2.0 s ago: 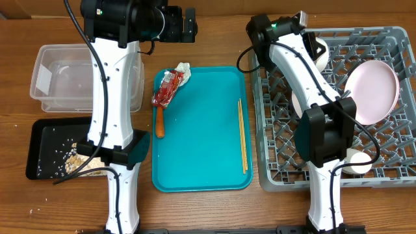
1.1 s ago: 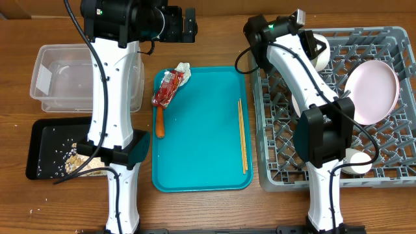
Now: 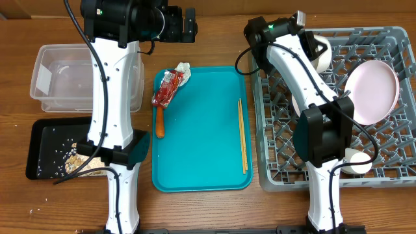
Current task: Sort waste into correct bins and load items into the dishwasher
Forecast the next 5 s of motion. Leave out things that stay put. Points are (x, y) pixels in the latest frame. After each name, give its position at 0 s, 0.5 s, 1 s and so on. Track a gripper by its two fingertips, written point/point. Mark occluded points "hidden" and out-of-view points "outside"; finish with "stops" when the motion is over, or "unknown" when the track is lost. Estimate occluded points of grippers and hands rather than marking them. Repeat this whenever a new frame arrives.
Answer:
white bowl: (319, 53) (319, 54) (315, 58) (308, 62) (298, 65) hidden hidden hidden hidden (287, 67) (287, 67)
robot's right gripper: (328, 48)/(328, 48) (328, 43)/(328, 43) (325, 54)/(325, 54) (312, 60)/(320, 54) (292, 56)/(311, 45) (255, 61)/(288, 52) (216, 74)/(249, 75) (202, 84)/(229, 90) (223, 117)/(240, 120) (234, 135)/(244, 136) (235, 140)/(243, 140)

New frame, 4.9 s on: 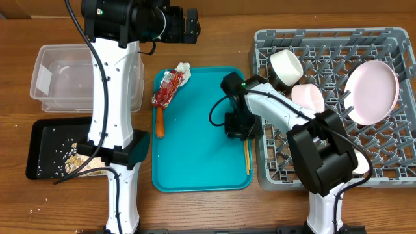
wooden chopstick: (244, 138) (244, 138) (242, 138) (241, 139) (239, 141) (250, 127) (264, 110) (276, 99) (275, 125) hidden hidden
robot's right gripper: (234, 139)/(243, 139) (232, 136)/(242, 136) (233, 134)/(244, 134) (235, 135)/(246, 136) (233, 143)/(243, 143) (237, 149)/(237, 149) (237, 111)/(237, 111) (276, 94)/(276, 94) (256, 108)/(274, 107) (234, 131)/(249, 130) (231, 137)/(247, 136)

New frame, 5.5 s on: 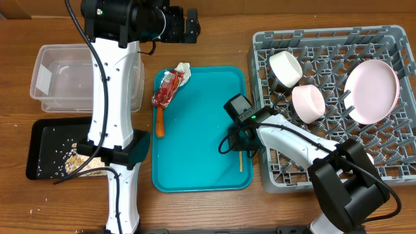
wooden chopstick: (240, 136) (248, 109) (265, 99) hidden hidden hidden hidden hidden hidden hidden hidden
red snack wrapper: (167, 89) (167, 89) (167, 89) (167, 89) (167, 89) (167, 89) (167, 89) (167, 89) (167, 90) (165, 95) (154, 89)
robot's left gripper: (164, 31)/(199, 30) (164, 31)/(199, 30) (164, 31)/(199, 30) (164, 31)/(199, 30) (167, 28)/(201, 26) (181, 44)/(213, 42) (182, 78)/(208, 81) (162, 89)/(186, 91) (165, 91)/(180, 92) (167, 103)/(167, 103) (161, 86)/(161, 86)
robot's right gripper: (239, 144)/(242, 144) (236, 122)/(236, 122) (275, 94)/(275, 94) (263, 110)/(281, 109) (249, 89)/(281, 91) (302, 82)/(342, 84) (311, 98)/(353, 100) stops

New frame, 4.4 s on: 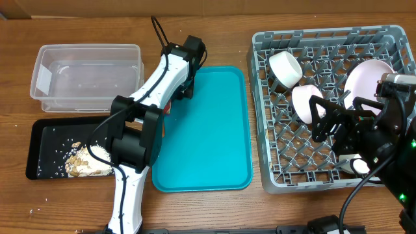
red snack wrapper: (168, 96) (156, 91) (143, 88) (129, 90) (114, 92) (105, 93) (105, 93) (105, 93) (104, 94) stops
crumpled white napkin: hidden hidden (182, 74) (182, 74) (182, 74) (182, 74) hidden hidden (112, 79) (121, 72) hidden
robot's left gripper: (170, 98)/(170, 98) (163, 91)/(163, 91) (123, 71)/(123, 71) (130, 56)/(146, 49) (189, 52)/(212, 56) (174, 75)/(192, 78) (180, 82)/(181, 82) (146, 62)/(146, 62) (105, 77)/(136, 69) (108, 65)/(148, 61) (134, 115)/(166, 111)

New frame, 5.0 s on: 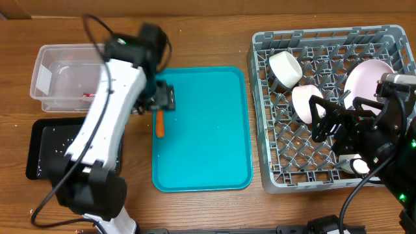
orange carrot: (160, 120) (160, 120) (160, 120) (163, 121) (149, 123) (132, 125) (128, 141) (130, 141) stops
robot's left gripper: (134, 115)/(166, 111) (154, 136)/(168, 133) (155, 129)/(169, 126) (164, 130)/(166, 129) (160, 122)/(165, 121) (116, 141)/(132, 136) (87, 161)/(96, 150) (93, 159)/(93, 159) (87, 147)/(87, 147) (108, 138)/(108, 137) (109, 135)/(116, 132)

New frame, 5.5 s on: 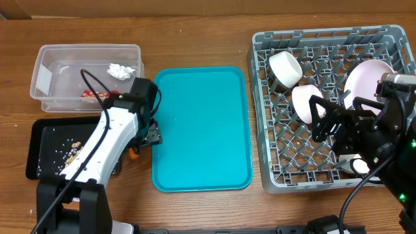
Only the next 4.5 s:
orange carrot: (132, 140) (132, 140) (138, 138) (131, 133) (115, 139) (100, 153) (98, 155) stops
robot's left gripper: (126, 148)/(149, 142) (126, 150)/(145, 143) (133, 147)/(141, 145) (129, 137)/(134, 136) (99, 150)/(104, 148) (71, 166)/(101, 146) (45, 125)/(78, 98) (29, 104)/(66, 73) stops
robot's right gripper: (311, 98)/(352, 100) (311, 98)/(352, 100) (311, 98)/(352, 100) (311, 98)/(352, 100) (311, 98)/(352, 100) (311, 98)/(352, 100) (311, 98)/(352, 100) (311, 98)/(352, 100) (312, 102)/(353, 105) (334, 98)/(384, 97)

